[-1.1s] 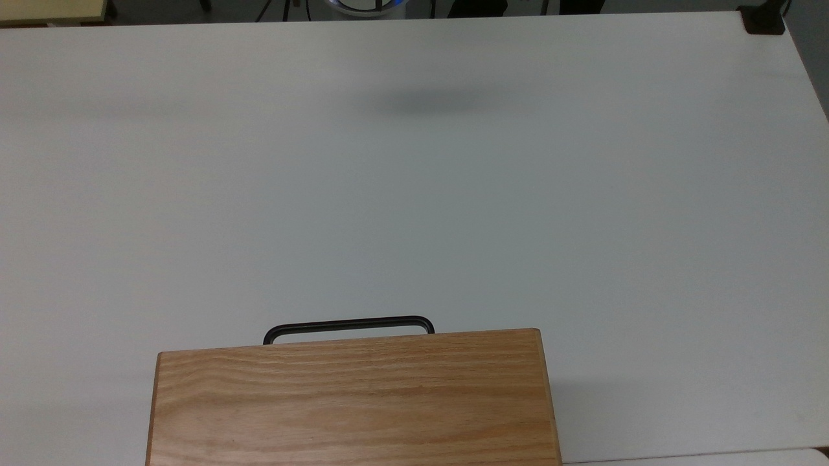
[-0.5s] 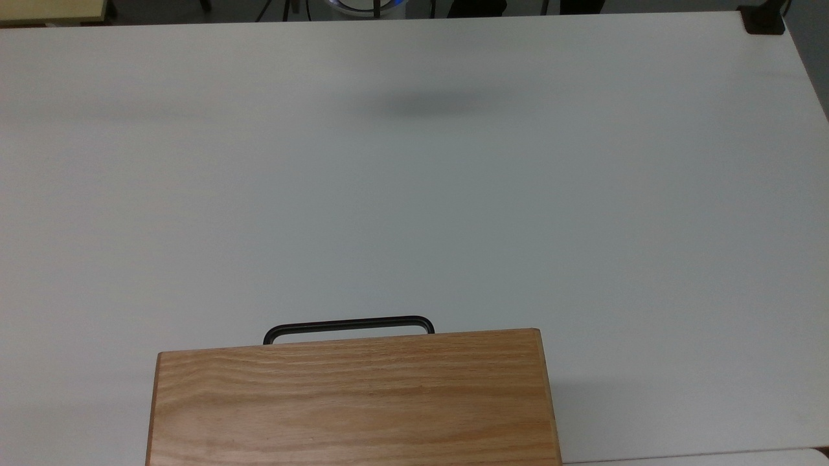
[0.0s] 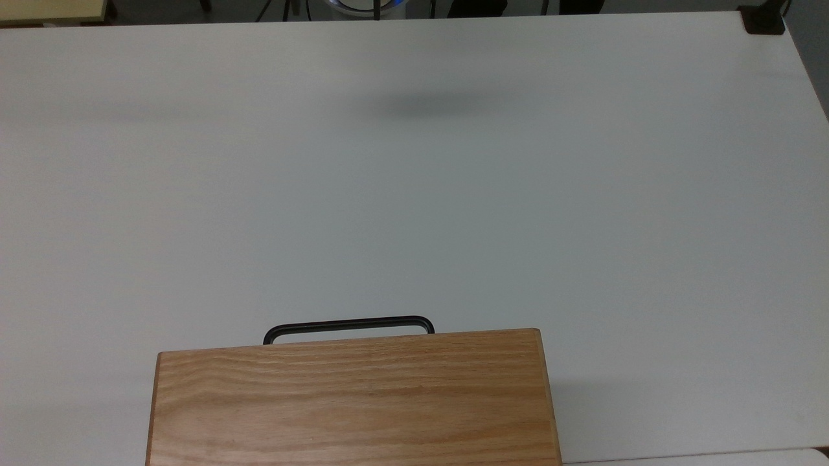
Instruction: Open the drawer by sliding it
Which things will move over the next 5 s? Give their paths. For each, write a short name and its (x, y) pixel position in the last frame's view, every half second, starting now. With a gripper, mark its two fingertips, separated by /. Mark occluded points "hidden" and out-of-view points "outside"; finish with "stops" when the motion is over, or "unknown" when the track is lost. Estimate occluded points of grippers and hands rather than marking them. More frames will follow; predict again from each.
wooden drawer with black handle: (352, 431) (352, 431) (352, 431) (352, 431) (352, 431) (352, 431) (352, 431) (352, 431) (353, 424) (354, 375) (353, 300)
gripper: (301, 11)/(373, 16) (298, 13)/(365, 35) (309, 61)/(349, 106) (327, 163)/(338, 207) (332, 237)/(331, 270) (343, 296)/(341, 317) (347, 316)/(346, 326) (353, 331)/(353, 336) (354, 329)/(353, 333) (355, 272)/(354, 276) (355, 200)/(354, 203)

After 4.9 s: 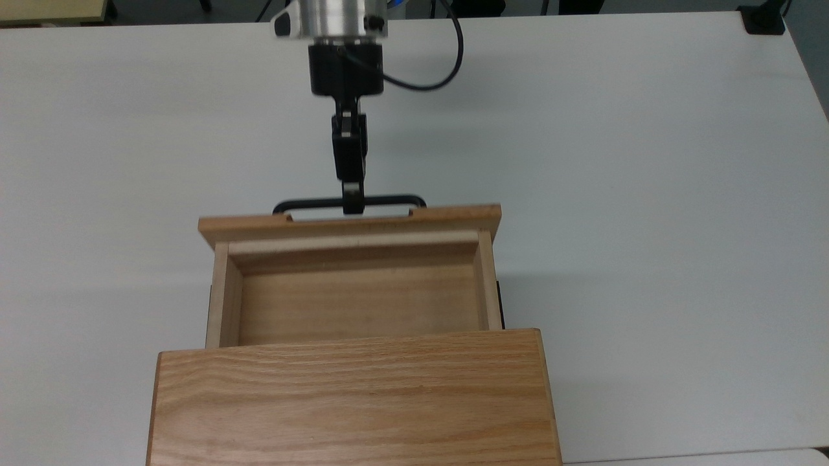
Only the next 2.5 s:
wooden drawer with black handle: (354, 307) (352, 259) stops
gripper: (355, 210)/(354, 213) (355, 164)/(354, 166) (358, 128)/(354, 144) (344, 65)/(354, 90) (345, 10)/(412, 31) outside

